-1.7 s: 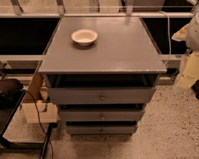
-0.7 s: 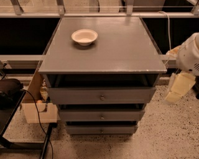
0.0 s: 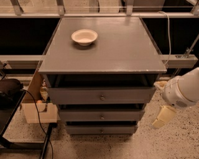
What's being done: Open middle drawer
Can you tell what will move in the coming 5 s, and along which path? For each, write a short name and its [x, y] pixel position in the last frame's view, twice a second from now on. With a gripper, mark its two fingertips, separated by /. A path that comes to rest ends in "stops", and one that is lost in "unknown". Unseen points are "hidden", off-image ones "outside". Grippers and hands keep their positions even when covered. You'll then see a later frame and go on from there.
robot gripper: [155, 84]/[152, 127] [152, 98]/[148, 139] [150, 111]/[144, 151] [148, 120]/[141, 158] [146, 121]/[139, 158] [140, 122]/[135, 158] [134, 120]/[130, 157] [128, 119]/[126, 154] [124, 118]/[124, 153] [123, 117]/[123, 151] [123, 116]/[123, 150]

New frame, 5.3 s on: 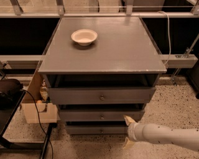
robot gripper: [124, 116]/[124, 148] [123, 113]/[122, 145] [121, 111]/[120, 141] [119, 108]/[119, 138] [118, 107]/[119, 136] [118, 105]/[118, 135] [118, 105]/[118, 134] [119, 105]/[119, 134] [119, 105]/[120, 135] stops

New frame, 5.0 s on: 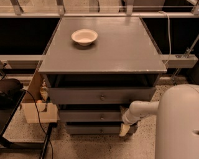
gray middle drawer: [102, 113] [102, 114] [102, 114] [102, 115] [102, 116] [102, 117] [102, 118] [101, 120] [101, 122] stops
robot gripper: [120, 106]/[121, 136] [121, 107]/[122, 137] [122, 108]/[123, 137] [123, 109]/[124, 139] [124, 111]/[125, 141] [124, 113]/[126, 142] [125, 115]/[128, 145] [126, 117]/[129, 148] [129, 122]/[133, 153] [128, 122]/[133, 152] [128, 120]/[132, 152]

